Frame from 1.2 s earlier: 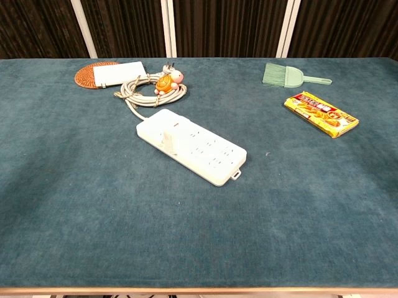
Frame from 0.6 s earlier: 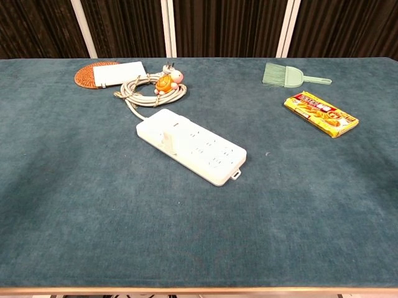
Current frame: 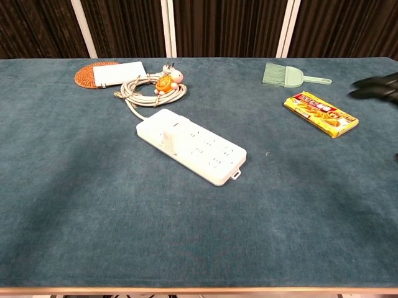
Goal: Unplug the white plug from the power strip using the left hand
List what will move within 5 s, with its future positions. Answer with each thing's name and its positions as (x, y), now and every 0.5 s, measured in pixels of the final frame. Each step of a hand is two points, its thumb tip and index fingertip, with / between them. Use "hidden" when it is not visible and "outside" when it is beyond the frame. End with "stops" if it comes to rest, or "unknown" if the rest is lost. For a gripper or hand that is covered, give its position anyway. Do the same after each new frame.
white plug adapter: (177, 135) (177, 135) (177, 135) (177, 135) (177, 135) (177, 135) (177, 135) (177, 135) (177, 135) (178, 134) (178, 123)
left robot hand: outside (49, 121)/(83, 34) (95, 130)/(133, 53) (126, 141)/(165, 72) (141, 149)/(180, 91) (152, 155)/(189, 108) (164, 159)/(197, 121) (170, 159)/(194, 131) (173, 156)/(193, 134) (174, 155)/(193, 133) (175, 145)/(195, 121)
right robot hand: (396, 156)/(349, 94) (298, 186)/(248, 150) (259, 189)/(215, 161) (244, 191)/(204, 164) (244, 193)/(205, 166) (246, 196)/(206, 167) (249, 197)/(209, 168) (251, 197)/(210, 169) (251, 197)/(211, 169) (252, 199)/(212, 169) (249, 201)/(209, 170)

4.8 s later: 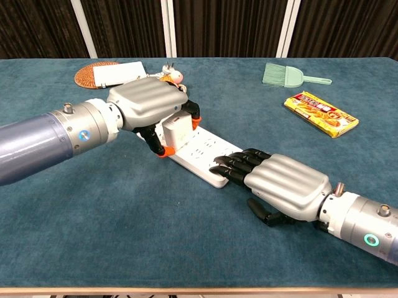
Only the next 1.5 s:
white plug adapter: (178, 130) (180, 109) (132, 88) (85, 119)
left robot hand: (173, 152)/(194, 128) (177, 131)/(197, 106) (131, 112)/(150, 83) (72, 143)/(96, 102)
right robot hand: (249, 201)/(210, 169) (248, 202)/(209, 170) (262, 148)/(224, 112) (352, 103)/(320, 49)

